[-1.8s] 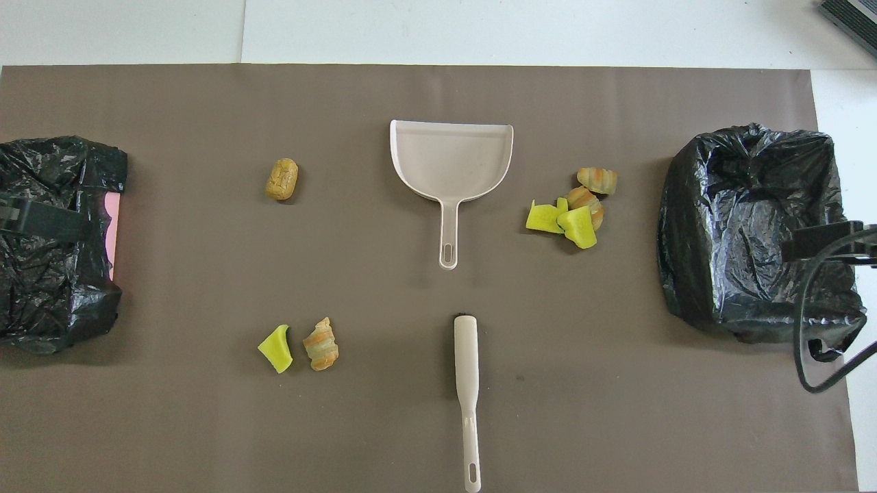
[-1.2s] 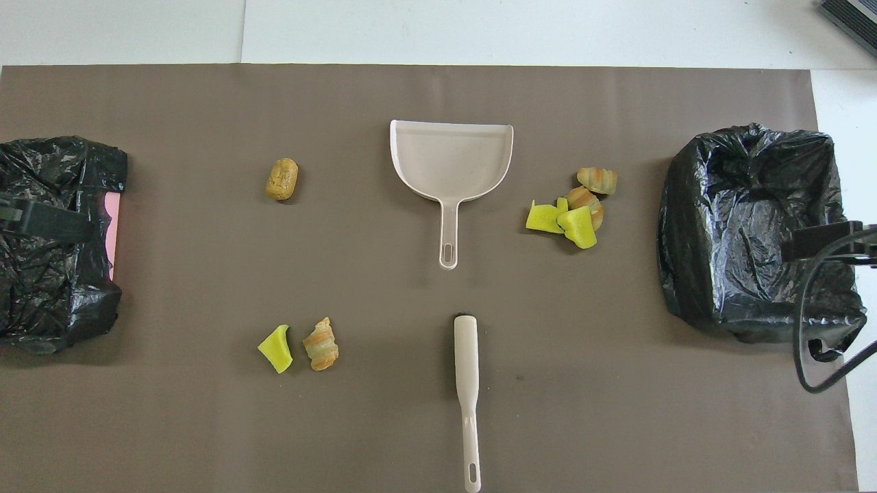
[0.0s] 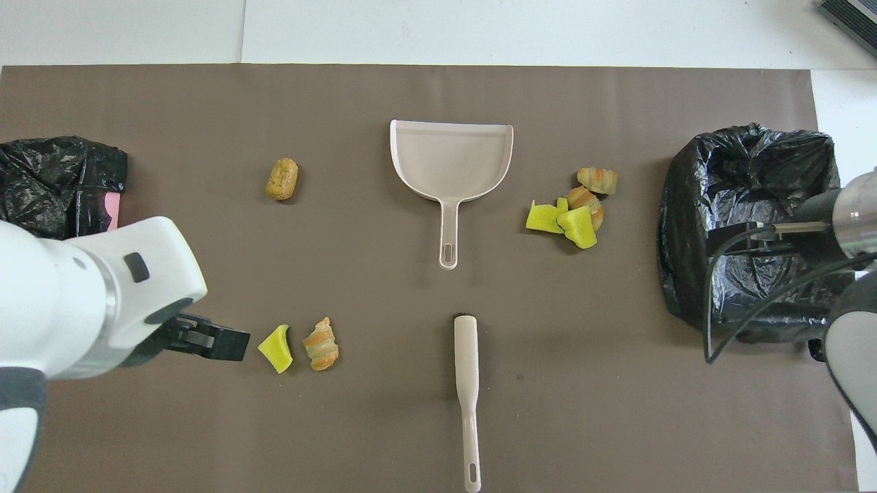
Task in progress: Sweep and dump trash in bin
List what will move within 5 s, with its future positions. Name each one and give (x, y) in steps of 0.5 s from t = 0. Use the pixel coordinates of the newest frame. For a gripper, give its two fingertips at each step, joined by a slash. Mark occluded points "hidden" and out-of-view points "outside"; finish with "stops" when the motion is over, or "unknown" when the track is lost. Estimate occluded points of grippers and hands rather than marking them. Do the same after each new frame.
beige dustpan: (451, 173) (451, 173) (451, 173) (451, 173) (451, 173) (447, 165) (477, 161) (499, 202) (469, 252) (446, 283) (433, 291)
beige hand brush: (467, 397) (467, 397) (467, 397) (467, 397) (467, 397) (464, 397) (417, 397) (339, 402) (275, 414) (267, 416) (293, 402)
robot's left gripper: (226, 336)/(150, 316) (380, 405)/(312, 390) (449, 445)/(389, 434) (490, 440)/(436, 432) (488, 448)/(442, 440) (469, 442)/(455, 440) (430, 447)/(415, 446) (355, 451)/(338, 456) (298, 462)/(282, 470) (290, 453)/(275, 462) (328, 439)/(315, 448)
robot's right gripper: (787, 248)/(715, 247) (655, 211)/(596, 211) (533, 208)/(481, 204) (477, 213)/(427, 210) (475, 217)/(425, 215) (459, 219)/(442, 218) (510, 196)/(494, 203) (575, 235)/(565, 250) (545, 254)/(541, 271) (507, 278)/(506, 295) (490, 285)/(488, 302)

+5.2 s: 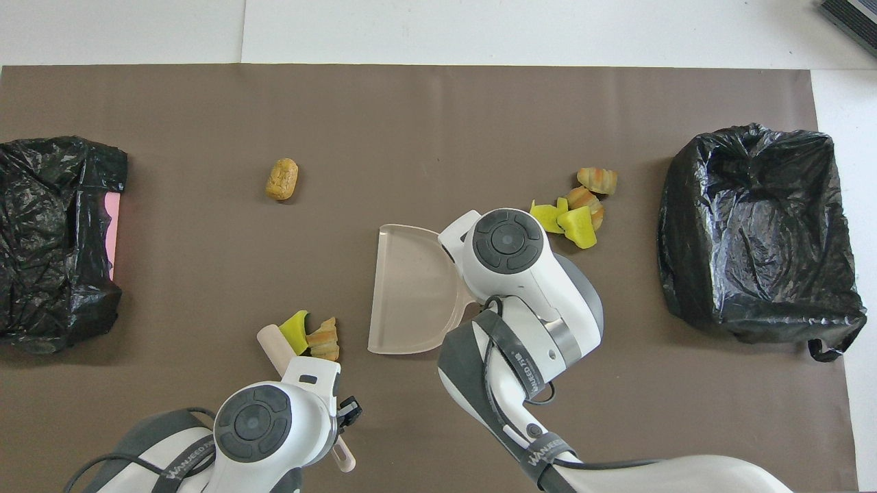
beige dustpan: (429, 292) (429, 292) (429, 292) (427, 284) (414, 270) (391, 241) (386, 243) (389, 254) (395, 264) (396, 264) (436, 241)
beige hand brush: (304, 396) (347, 360) (391, 336) (350, 306) (271, 232) (236, 178) (254, 205) (283, 244) (313, 261) (295, 267) (291, 295)
oval brown bread roll: (282, 179) (282, 179) (282, 179) (282, 179) (282, 179) (284, 181) (295, 195) (323, 231) (349, 245) (368, 245) (414, 221)
yellow sponge wedge: (293, 331) (340, 295) (410, 272) (413, 269) (401, 252) (381, 220) (377, 223) (383, 235) (390, 246) (397, 245) (442, 220)
striped croissant piece: (323, 342) (366, 321) (427, 303) (429, 300) (417, 287) (394, 257) (390, 260) (396, 272) (402, 282) (402, 281) (440, 261)
robot's left gripper: (338, 427)/(326, 436) (377, 393)/(365, 401) (409, 377)/(395, 379) (364, 356)/(349, 356) (261, 275)/(246, 273) (225, 219)/(211, 215) (232, 246)/(221, 238) (264, 287)/(253, 280) (306, 305)/(294, 301) (284, 316)/(271, 312) (271, 336)/(256, 333)
robot's right gripper: (489, 285)/(488, 302) (490, 285)/(488, 302) (490, 285)/(488, 302) (488, 286)/(485, 303) (479, 277)/(474, 293) (451, 251)/(445, 267) (446, 252)/(441, 267) (456, 267)/(451, 282) (461, 274)/(455, 290) (461, 274)/(455, 290) (495, 255)/(488, 271)

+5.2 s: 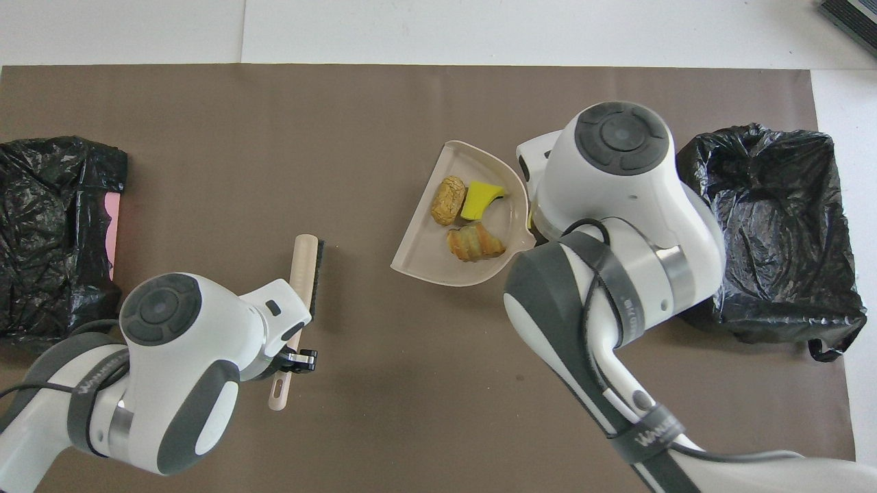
beige dustpan: (473, 219) (610, 206) (753, 224) (841, 250) (850, 258) (855, 265) (835, 269) (694, 254) (565, 228) (472, 198) (414, 181)
beige hand brush: (296, 318) (371, 393) (402, 434) stops
oval brown bread roll: (448, 199) (580, 188) (713, 207) (796, 235) (770, 249) (748, 257) (744, 255) hidden hidden (744, 255) (744, 255)
yellow sponge wedge: (481, 199) (614, 186) (747, 203) (827, 222) (808, 231) (788, 235) (780, 231) hidden (780, 231) stops
striped croissant piece: (474, 242) (610, 232) (747, 247) (835, 266) (806, 276) (777, 283) (763, 286) hidden hidden (763, 286) (763, 286)
robot's left gripper: (298, 364)/(283, 363) (376, 435)/(361, 435) (412, 485)/(398, 486) (418, 488)/(398, 489) (432, 429)/(377, 427) (363, 304)/(298, 295) (192, 272)/(112, 253) (102, 265)/(15, 250) (75, 263)/outside (55, 261)/outside (50, 259)/outside
robot's right gripper: (549, 240)/(542, 257) (692, 223)/(687, 241) (850, 232)/(848, 251) outside outside outside outside (793, 289)/(778, 309) (591, 296)/(570, 300) (472, 255)/(453, 252) (415, 241)/(398, 239)

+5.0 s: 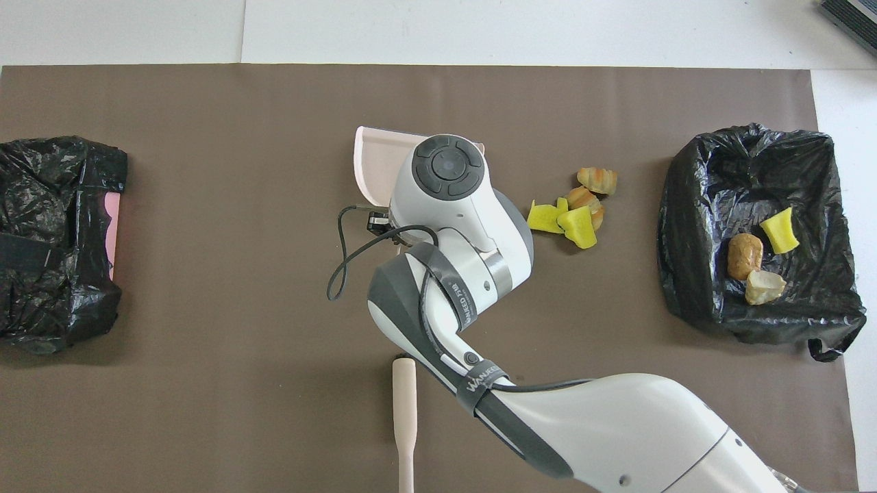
beige dustpan: (415, 181) (410, 185) (410, 188) (410, 188) (410, 188) (410, 188) (410, 188) (409, 186) (403, 177) (404, 178) (422, 205)
beige hand brush: (406, 438) (406, 438) (406, 438) (406, 438) (406, 438) (406, 438) (405, 438) (411, 434) (452, 412) (544, 353) (613, 283)
robot's left gripper: (50, 259)/outside (52, 260)/outside (52, 267)/outside (60, 252)/outside (213, 198)/(141, 177) (360, 206)/(300, 192) (416, 216)/(363, 207) (423, 242)/(380, 235) (402, 232)/(385, 229) (386, 229)/(369, 225) (369, 247)/(359, 234)
robot's right gripper: (416, 241)/(399, 238) (413, 242)/(396, 240) (428, 248)/(377, 244) (431, 335)/(376, 335) (438, 465)/(382, 472) (441, 487)/(389, 492) (434, 488)/(386, 492) (417, 488)/(402, 490) (461, 472)/(445, 473) (557, 406)/(541, 407) (638, 325)/(622, 328)

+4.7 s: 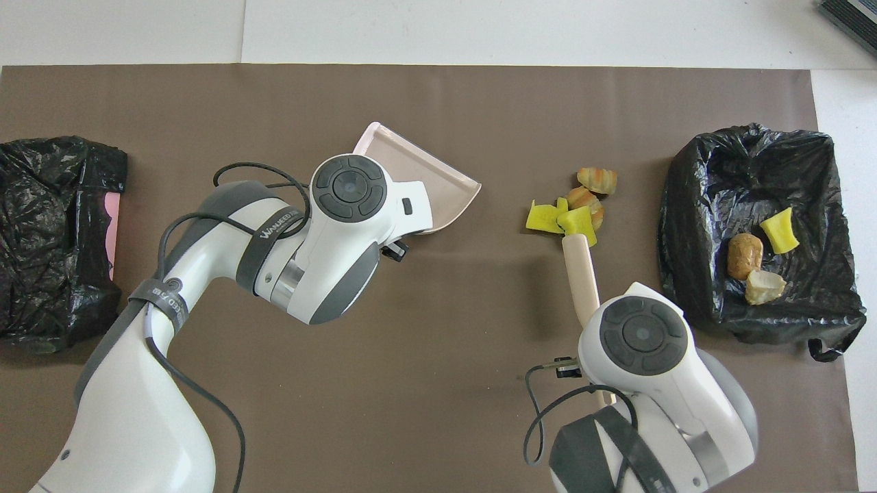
beige dustpan: (410, 188) (432, 219) (447, 242) (450, 250) (451, 253) (444, 250) (432, 243) (396, 220) (260, 184) (69, 175) (3, 226)
beige hand brush: (589, 318) (633, 254) (642, 218) (594, 236) (522, 249) (492, 253) (517, 265) (529, 304) (480, 363) (464, 383) (460, 386)
striped croissant piece: (596, 179) (596, 179) (587, 181) (551, 185) (487, 194) (456, 200) (451, 201) (414, 177) (295, 141) (116, 120) hidden
striped croissant piece: (586, 207) (586, 207) (580, 208) (552, 215) (485, 231) (451, 233) (436, 231) (393, 208) (265, 168) (84, 151) hidden
yellow sponge scrap: (577, 226) (577, 226) (573, 228) (557, 235) (504, 256) (464, 256) (455, 251) (410, 229) (275, 196) (88, 182) hidden
yellow sponge scrap: (547, 216) (547, 216) (542, 221) (526, 240) (484, 273) (455, 279) (440, 274) (392, 253) (251, 220) (73, 211) hidden
robot's left gripper: (378, 241)/(364, 232) (374, 256)/(365, 242) (397, 272)/(390, 257) (395, 283)/(389, 268) (396, 288)/(389, 273) (394, 284)/(387, 268) (386, 275)/(381, 259) (343, 246)/(339, 230) (177, 199)/(175, 179) outside outside
robot's right gripper: (602, 371)/(586, 372) (672, 287)/(656, 290) (680, 245)/(666, 251) (623, 263)/(610, 267) (539, 280)/(527, 283) (500, 293)/(488, 294) (540, 311)/(526, 313) (543, 352)/(527, 352) (488, 415)/(472, 416) (469, 428)/(454, 427) (469, 432)/(455, 432)

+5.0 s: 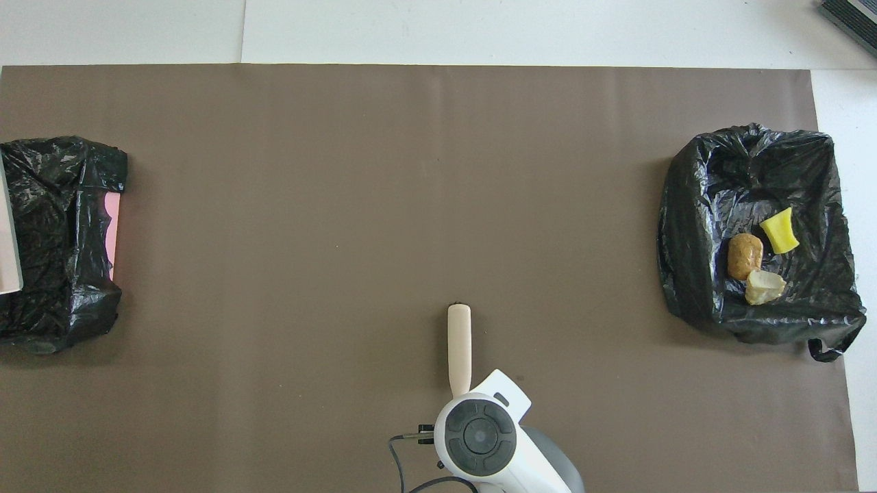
beige dustpan: (3, 226) hidden hidden (3, 205) (58, 187) (189, 172) (318, 172) (394, 172) (422, 178) (429, 180) (433, 182)
robot's left gripper: outside outside outside outside outside (136, 228)/(119, 215) (303, 241)/(285, 236) (389, 235)/(371, 232) (436, 233)/(419, 232) (438, 229)/(419, 228) (443, 221)/(392, 220)
robot's right gripper: (469, 432)/(455, 432) (459, 426)/(445, 426) (468, 425)/(433, 426) (484, 364)/(430, 362) (557, 286)/(497, 278) (663, 246)/(593, 232) (750, 236)/(673, 217) (855, 248)/(775, 225) outside/(820, 239) (870, 256)/(791, 247) (843, 262)/(763, 251)

